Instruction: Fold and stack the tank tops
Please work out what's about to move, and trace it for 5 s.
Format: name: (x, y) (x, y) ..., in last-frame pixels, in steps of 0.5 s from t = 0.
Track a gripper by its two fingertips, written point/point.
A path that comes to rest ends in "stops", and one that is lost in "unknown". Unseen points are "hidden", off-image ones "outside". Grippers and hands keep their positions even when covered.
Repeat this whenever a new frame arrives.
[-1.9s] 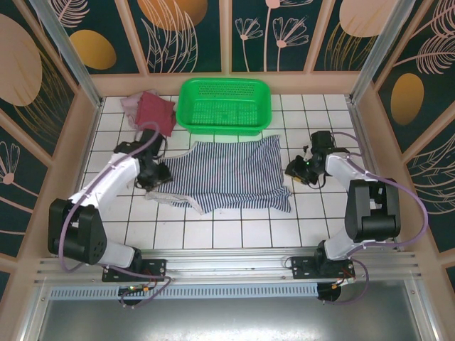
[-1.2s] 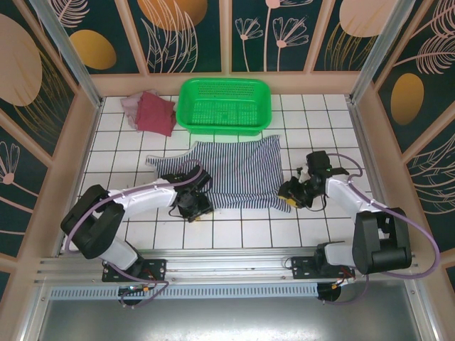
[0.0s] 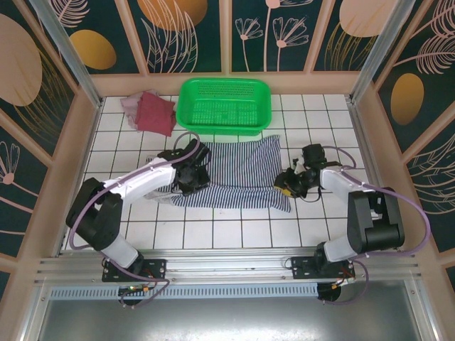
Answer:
striped tank top: (225, 175) (225, 174) (225, 174) (225, 175) (222, 185) (220, 189) stops
robot's left gripper: (202, 188)/(203, 187) (194, 184)/(201, 181) (183, 184)/(194, 180) (164, 199)/(176, 196) (157, 215)/(170, 211) (149, 217)/(163, 213) (160, 173)/(176, 168) (177, 157)/(191, 155) (179, 155)/(192, 155) (181, 156)/(191, 155) (189, 160)/(194, 160)
robot's right gripper: (275, 186)/(281, 191) (273, 176)/(279, 180) (265, 177)/(272, 180) (269, 190)/(276, 194) (274, 201)/(281, 205) (284, 204)/(293, 210) (287, 160)/(299, 167) (273, 152)/(283, 157) (266, 147)/(275, 152) (264, 145)/(269, 148) (264, 145)/(268, 147)

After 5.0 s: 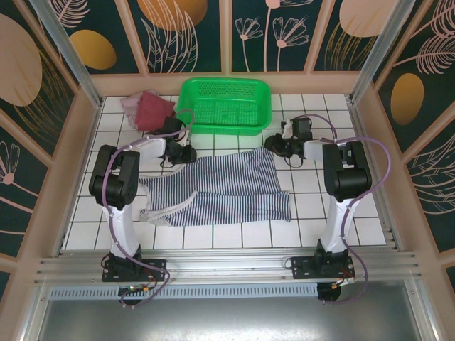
striped tank top: (220, 190) (219, 188) (219, 191) (220, 195) (221, 199) (221, 199) (221, 199) stops
robot's left gripper: (189, 160)/(194, 160) (190, 153)/(191, 153) (186, 153)/(187, 153) (185, 178)/(186, 178) (188, 192)/(189, 192) (181, 195)/(190, 194) (147, 182)/(159, 178) (137, 192)/(149, 187) (140, 190)/(148, 187) (135, 187)/(147, 183) (160, 213)/(170, 207)
robot's right gripper: (264, 145)/(267, 147) (266, 144)/(266, 144) (269, 141)/(269, 141) (273, 166)/(273, 166) (279, 186)/(280, 187) (282, 187)/(286, 189) (259, 169)/(265, 172) (269, 184)/(275, 188) (273, 188)/(279, 191) (275, 183)/(282, 187) (254, 172)/(260, 175)

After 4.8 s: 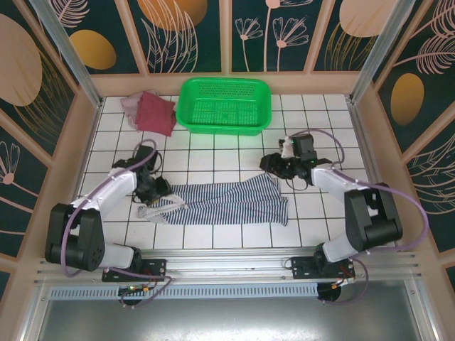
striped tank top: (219, 202) (217, 201) (213, 200) (208, 200) (207, 200) (207, 200) (207, 200) (207, 200) (213, 206) (218, 208) (210, 202)
robot's left gripper: (157, 200)/(167, 194) (159, 210)/(169, 204) (156, 189)/(167, 186) (149, 168)/(162, 166) (179, 184)/(192, 180) (224, 237)/(238, 232) (240, 247)/(251, 240) (244, 244)/(248, 241) (259, 239)/(260, 239) (275, 245)/(275, 245) (242, 224)/(243, 223)
robot's right gripper: (260, 165)/(266, 168) (261, 176)/(267, 178) (273, 188)/(279, 190) (265, 205)/(271, 207) (268, 191)/(278, 194) (264, 202)/(274, 204) (261, 206)/(271, 209) (262, 209)/(265, 210) (266, 204)/(267, 204) (282, 205)/(282, 205) (247, 181)/(247, 181)

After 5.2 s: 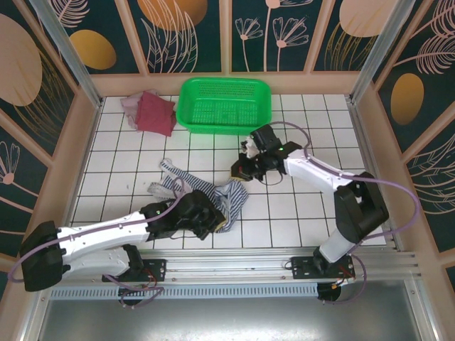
striped tank top: (205, 198) (199, 199) (194, 200) (193, 200) (192, 200) (189, 199) (186, 199) stops
robot's left gripper: (225, 221)/(225, 221) (196, 213)/(197, 212) (184, 218)/(184, 217) (178, 214)/(183, 209) (181, 215)/(188, 208) (174, 221)/(181, 215) (165, 213)/(171, 208) (156, 213)/(165, 207) (180, 216)/(190, 209) (191, 235)/(201, 226) (197, 230)/(202, 224)
robot's right gripper: (231, 176)/(232, 176) (210, 176)/(210, 176) (202, 180)/(202, 180) (196, 182)/(197, 183) (185, 175)/(188, 178) (197, 168)/(202, 170) (213, 201)/(218, 201) (219, 212)/(225, 211) (220, 196)/(228, 196) (217, 200)/(225, 201) (216, 198)/(218, 199)

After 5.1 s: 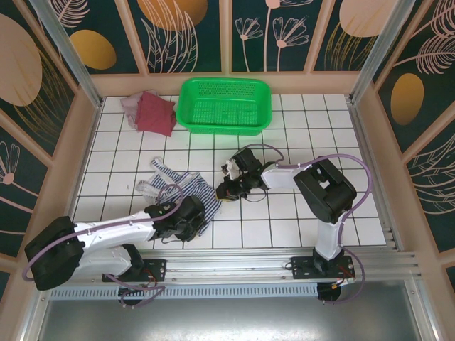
striped tank top: (185, 198) (212, 200) (233, 202) (232, 201) (231, 200) (245, 204) (248, 205) (232, 200) (217, 196) (204, 195) (200, 195)
robot's left gripper: (198, 229)/(203, 224) (222, 224)/(223, 224) (267, 225)/(267, 225) (263, 228)/(263, 228) (250, 215)/(251, 214) (274, 227)/(274, 226) (274, 226)/(274, 225) (250, 214)/(251, 212) (225, 206)/(226, 204) (199, 215)/(200, 215) (187, 204)/(195, 197)
robot's right gripper: (216, 198)/(217, 199) (232, 197)/(233, 197) (269, 193)/(270, 193) (273, 194)/(273, 195) (256, 181)/(257, 182) (277, 191)/(277, 191) (277, 191)/(278, 192) (257, 178)/(258, 179) (227, 169)/(229, 170) (200, 169)/(203, 170) (184, 171)/(187, 172)

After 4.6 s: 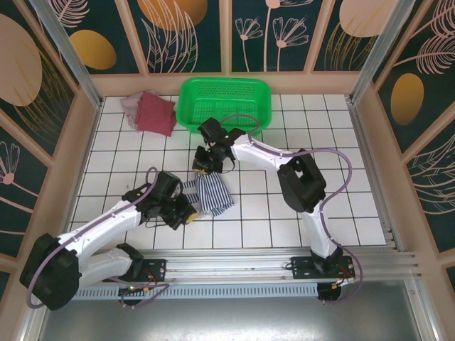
striped tank top: (201, 195) (200, 194) (198, 193) (198, 193) (198, 193) (197, 194) (194, 196) (189, 199) (184, 202) (178, 204) (175, 206)
robot's left gripper: (195, 216)/(195, 215) (188, 198)/(196, 191) (185, 192)/(193, 185) (184, 184)/(192, 177) (192, 189)/(199, 182) (198, 184)/(199, 183) (196, 186)/(198, 185) (190, 187)/(192, 186) (178, 199)/(180, 198) (171, 222)/(174, 220) (164, 221)/(174, 215)
robot's right gripper: (196, 170)/(198, 171) (182, 170)/(187, 172) (196, 170)/(203, 175) (196, 173)/(201, 178) (213, 178)/(220, 181) (207, 207)/(214, 205) (188, 225)/(193, 217) (187, 221)/(193, 214) (189, 221)/(195, 214) (188, 218)/(195, 210) (192, 198)/(198, 193)

